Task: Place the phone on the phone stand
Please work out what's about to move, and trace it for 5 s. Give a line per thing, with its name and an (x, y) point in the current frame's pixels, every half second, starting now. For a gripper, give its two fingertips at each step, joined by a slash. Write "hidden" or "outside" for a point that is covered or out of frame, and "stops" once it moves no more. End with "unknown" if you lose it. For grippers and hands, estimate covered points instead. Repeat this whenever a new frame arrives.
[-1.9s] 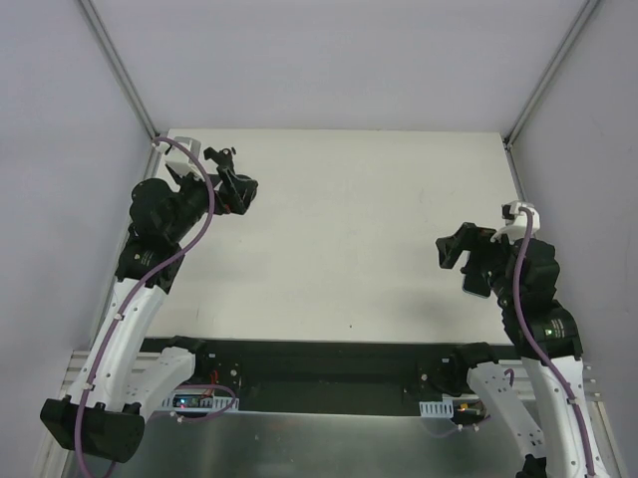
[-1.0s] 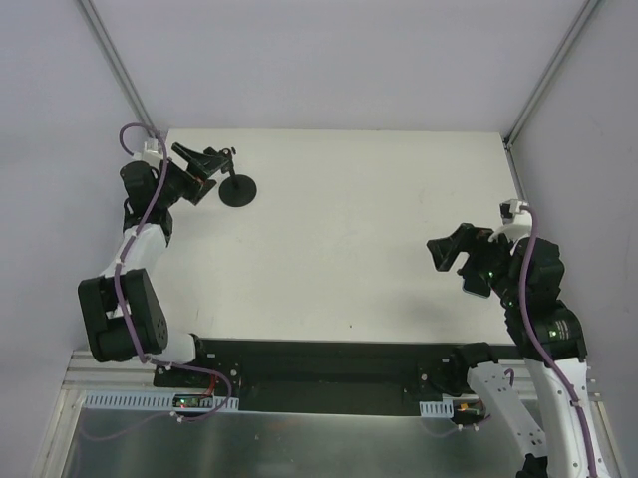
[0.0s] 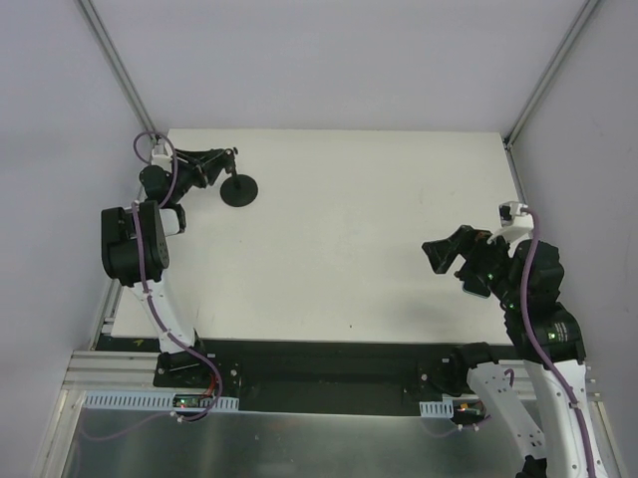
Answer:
black phone stand: (234, 179) (263, 225) (265, 235) (263, 241) (262, 242) (262, 242) (290, 242) (318, 249) (314, 259) (305, 257) (303, 256)
robot's left gripper: (225, 157)/(223, 150) (259, 205)/(259, 198) (264, 226)/(266, 213) (237, 236)/(256, 225) (219, 217)/(250, 216) (215, 177)/(252, 178) (235, 169)/(269, 174) (268, 184)/(288, 189) (291, 199)/(308, 204) stops
robot's right gripper: (425, 243)/(457, 246) (384, 251)/(408, 257) (334, 265)/(358, 267) (287, 238)/(308, 244) (248, 232)/(266, 245) (243, 222)/(254, 233) (267, 228)/(274, 234) (320, 249)/(326, 251) (315, 251)/(320, 253) (301, 241)/(304, 246) (303, 243)/(310, 256)

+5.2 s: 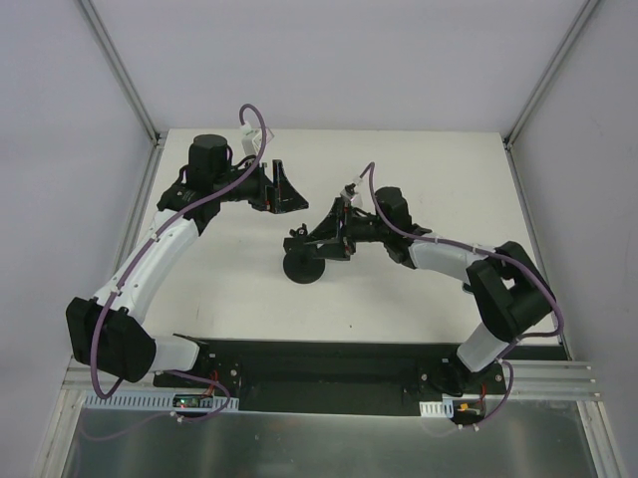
black smartphone: (480, 270) (480, 270) hidden hidden (480, 270) (480, 270) (480, 270) (471, 262) (471, 263) (470, 265) (464, 263)
robot's right gripper: (304, 241)/(312, 254) (304, 242)/(310, 251) (302, 236)/(305, 243) (301, 233)/(304, 240) (332, 234)/(344, 242) (467, 238)/(487, 265) (486, 261)/(504, 290) (453, 255)/(479, 276) (451, 259)/(476, 281) (457, 267)/(473, 282) (451, 266)/(467, 282)

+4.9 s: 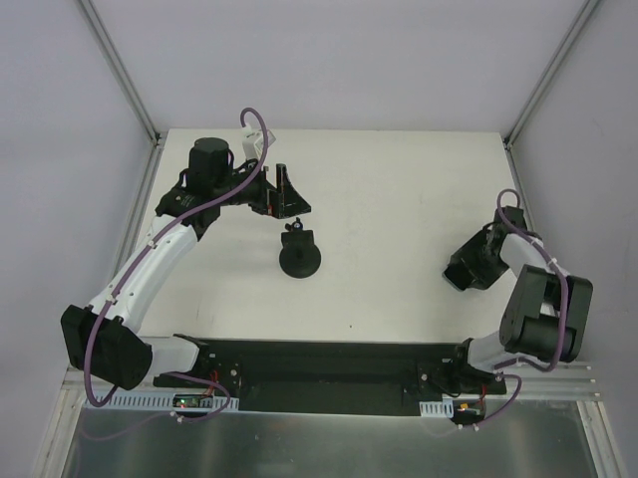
black smartphone: (469, 266) (450, 256) (450, 256) (450, 257) (452, 262) (453, 263) (455, 264) (458, 266) (461, 272) (458, 268) (449, 262)
robot's right gripper: (452, 266)/(469, 283) (446, 244)/(458, 252) (442, 230)/(467, 252) (434, 244)/(460, 262) (435, 260)/(464, 279) (438, 246)/(466, 265) (442, 242)/(468, 262) (448, 247)/(474, 269) (451, 258)/(476, 281) (448, 258)/(474, 280) (435, 253)/(463, 271)

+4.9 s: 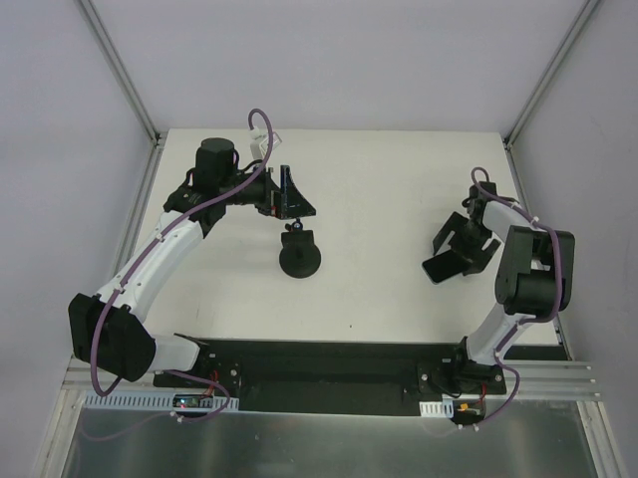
black smartphone: (450, 263) (447, 260) (445, 259) (442, 259) (423, 249) (381, 235) (353, 237) (355, 245) (354, 254) (344, 253) (334, 248)
robot's left gripper: (298, 202)/(316, 209) (298, 202)/(316, 209) (298, 202)/(316, 210) (298, 203)/(316, 210) (303, 206)/(319, 214) (331, 225)/(339, 235) (336, 234)/(342, 244) (332, 231)/(339, 245) (334, 228)/(342, 243) (339, 235)/(342, 241) (333, 233)/(334, 234)
robot's right gripper: (436, 254)/(464, 272) (439, 247)/(460, 270) (443, 249)/(459, 267) (441, 248)/(457, 267) (428, 232)/(449, 242) (362, 232)/(387, 224) (339, 238)/(366, 224) (342, 246)/(370, 233) (340, 256)/(367, 243) (326, 256)/(354, 242) (328, 254)/(366, 237)

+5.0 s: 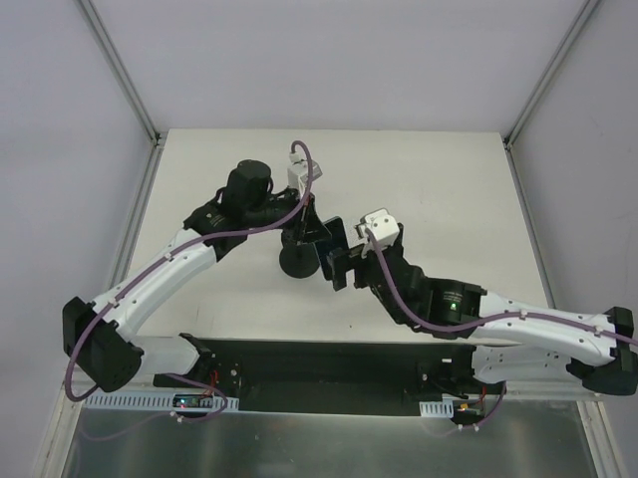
black phone stand: (299, 251) (299, 251) (299, 251) (299, 251) (298, 250) (299, 265) stops
black smartphone: (333, 248) (280, 220) (240, 273) (255, 278) (284, 271) (315, 263) (314, 262) (310, 263) (310, 263) (310, 259) (306, 255)
robot's left gripper: (331, 232)/(332, 233) (272, 209)/(274, 211) (229, 262)/(231, 263) (247, 266)/(250, 267) (277, 256)/(279, 258) (317, 252)/(317, 255) (313, 253)/(314, 256) (303, 252)/(303, 255) (307, 255)/(306, 258) (313, 244)/(311, 253) (314, 241)/(313, 246)
robot's right gripper: (330, 254)/(368, 238) (338, 260)/(373, 245) (310, 253)/(327, 246) (307, 236)/(319, 231) (313, 233)/(314, 232) (317, 240)/(318, 240) (310, 251)/(329, 237) (346, 294)/(359, 267) (310, 288)/(312, 280) (306, 275)/(307, 274) (300, 269)/(300, 268)

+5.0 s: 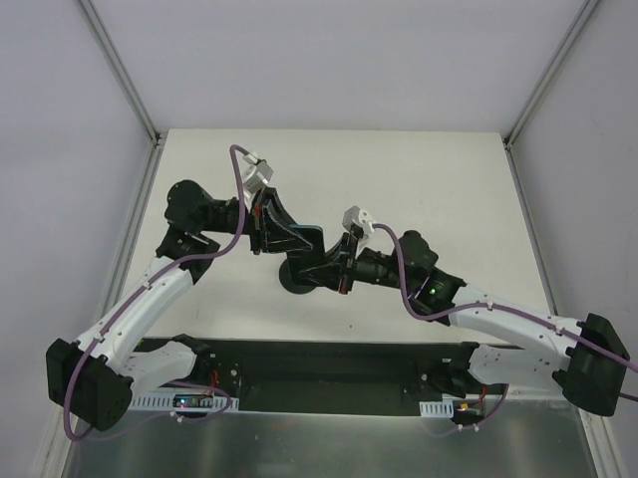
black phone stand: (300, 267) (300, 267) (300, 267) (300, 267) (299, 269) (298, 275) (298, 281) (306, 266) (289, 254) (252, 260) (218, 268)
black smartphone: (306, 255) (293, 237) (290, 236) (293, 241) (309, 253) (319, 260) (317, 264) (303, 245) (292, 233) (251, 233) (216, 243)
robot's left gripper: (314, 241)/(313, 245) (295, 221)/(296, 224) (284, 214)/(285, 216) (295, 226)/(296, 229) (318, 241)/(318, 243) (326, 251)/(326, 253) (325, 253)/(325, 255) (299, 233)/(302, 234) (290, 218)/(292, 219) (253, 220)/(256, 220) (205, 233)/(208, 233)
robot's right gripper: (299, 269)/(300, 268) (318, 257)/(340, 238) (325, 253)/(334, 245) (314, 246)/(319, 241) (313, 243)/(313, 243) (310, 249)/(310, 248) (308, 253)/(309, 253) (316, 245)/(317, 245) (295, 271)/(323, 257) (350, 302)/(376, 284) (346, 310)/(370, 290)

